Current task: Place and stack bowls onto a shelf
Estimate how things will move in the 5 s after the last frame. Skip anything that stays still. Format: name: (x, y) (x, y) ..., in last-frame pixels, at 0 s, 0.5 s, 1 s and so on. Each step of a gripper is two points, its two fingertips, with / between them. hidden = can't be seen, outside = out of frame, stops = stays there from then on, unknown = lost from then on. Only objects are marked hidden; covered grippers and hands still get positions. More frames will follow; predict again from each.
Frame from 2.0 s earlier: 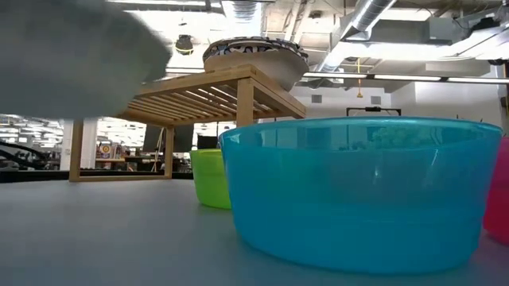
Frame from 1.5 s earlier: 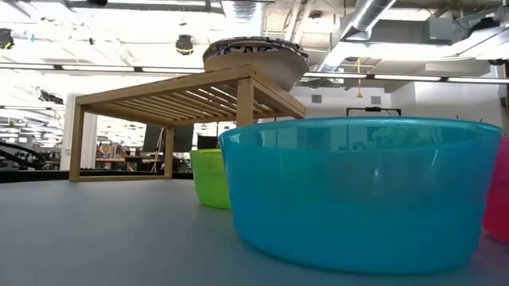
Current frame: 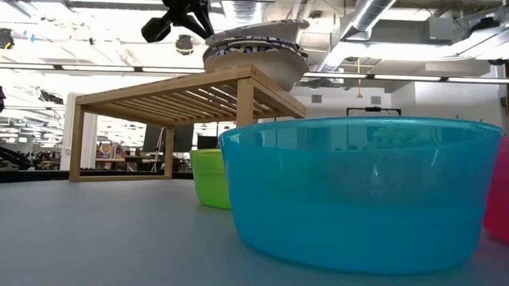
white ceramic bowl: (258, 41) (256, 53) stops
green plastic bowl: (232, 178) (232, 178) (232, 178) (232, 178) (232, 178) (232, 178) (227, 177) (183, 148) (163, 111) (150, 74) (146, 64)
robot's left gripper: (216, 43)/(216, 43) (212, 47)/(215, 44) (203, 35)/(212, 21) outside (183, 91)/(152, 79) (209, 160)/(165, 163) (194, 168)/(190, 169) (142, 140)/(142, 140) outside (152, 8)/(152, 8) (153, 55)/(153, 55)

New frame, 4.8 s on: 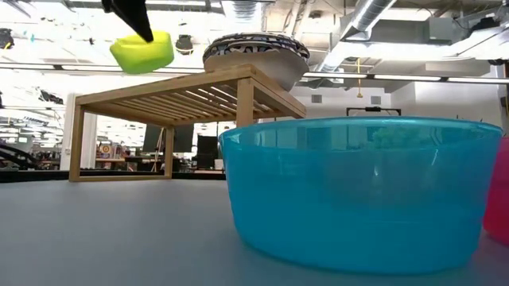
green plastic bowl: (142, 52) (152, 80) (161, 89) stops
orange plastic bowl: (382, 176) (382, 176) (382, 176) (382, 176) (382, 176) (382, 176) (382, 176) (382, 176) (382, 176) (363, 117) (344, 0)
robot's left gripper: (153, 41)/(153, 41) (155, 73)/(155, 73) (163, 85)/(163, 85) (165, 85)/(163, 84) (181, 53)/(180, 52) outside outside outside outside outside outside
robot's right gripper: outside outside outside outside outside (398, 60)/(401, 74) (377, 97)/(382, 113) (382, 155)/(390, 165) (391, 159)/(392, 161) (372, 122)/(372, 122) (359, 2)/(359, 3)

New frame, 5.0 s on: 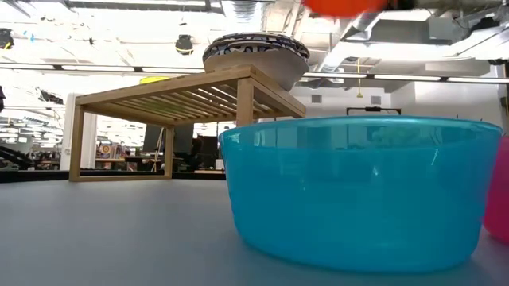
orange plastic bowl: (344, 0) (309, 0) (300, 1) (308, 2) (305, 1) (301, 0) (297, 0) (298, 0) (286, 0) (236, 0) (194, 29)
robot's left gripper: outside outside outside outside outside outside outside outside outside outside (176, 17)/(176, 17)
robot's right gripper: (359, 2)/(359, 3) outside (323, 2)/(323, 2) (330, 3)/(330, 4) (326, 1)/(327, 1) outside outside outside/(313, 6) outside outside outside

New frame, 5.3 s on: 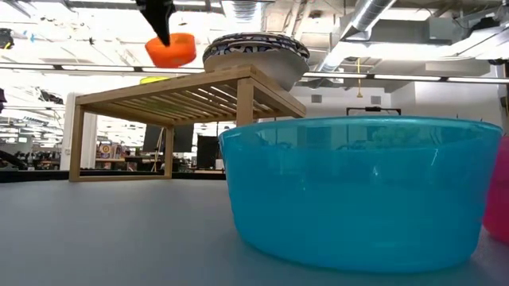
orange plastic bowl: (171, 51) (170, 77) (167, 82) (165, 85) stops
pink plastic bowl: (507, 189) (507, 189) (507, 189) (507, 189) (507, 189) (507, 189) (507, 189) (507, 189) (507, 188) (500, 159) (459, 45)
robot's left gripper: (168, 45)/(168, 45) (165, 75)/(165, 75) (163, 81)/(163, 81) (165, 77)/(161, 77) (167, 49)/(163, 48) (179, 37)/(176, 29) (190, 7)/outside (189, 5)/outside (189, 5)/outside (189, 5)/outside outside
robot's right gripper: outside outside outside outside outside outside/(398, 14) (491, 45)/(485, 74) outside outside outside (469, 54)/(469, 54)

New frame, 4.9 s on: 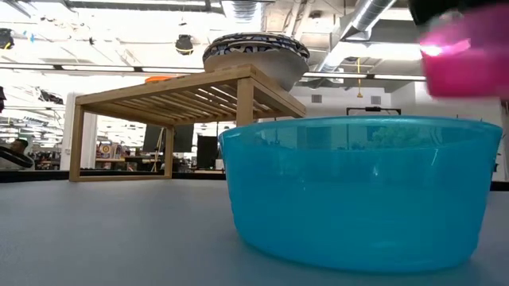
pink plastic bowl: (476, 56) (394, 4) (359, 2) (356, 3) (351, 2) (346, 1) (339, 1) (321, 0) hidden (195, 16) (186, 41)
robot's left gripper: outside outside outside outside outside outside outside outside outside (184, 21)/(184, 21) (178, 51)/(178, 51)
robot's right gripper: (499, 80)/(499, 80) (406, 20)/(406, 21) (372, 18)/(372, 18) (370, 17)/(370, 17) (367, 11)/(367, 12) (366, 8)/(366, 8) outside/(353, 1) outside outside outside outside

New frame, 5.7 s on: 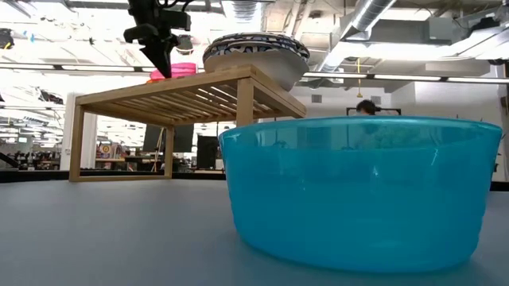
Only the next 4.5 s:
pink plastic bowl: (174, 77) (170, 80) (166, 82) stops
blue plastic bowl: (360, 192) (360, 192) (360, 192) (360, 192) (360, 192) (362, 184) (374, 144) (387, 104) (387, 57) (367, 0)
robot's left gripper: (169, 78)/(169, 78) (163, 80)/(160, 80) (159, 66)/(155, 67) (154, 33)/(153, 26) (149, 21)/(147, 12) (147, 22)/(143, 14) (147, 22)/(142, 14) (146, 23)/(142, 15) (148, 21)/(144, 13) outside
robot's right gripper: outside outside outside outside/(370, 4) (358, 79)/(365, 100) (352, 130)/(366, 149) (362, 157)/(372, 167) (374, 162)/(374, 162) (389, 58)/(389, 58) outside

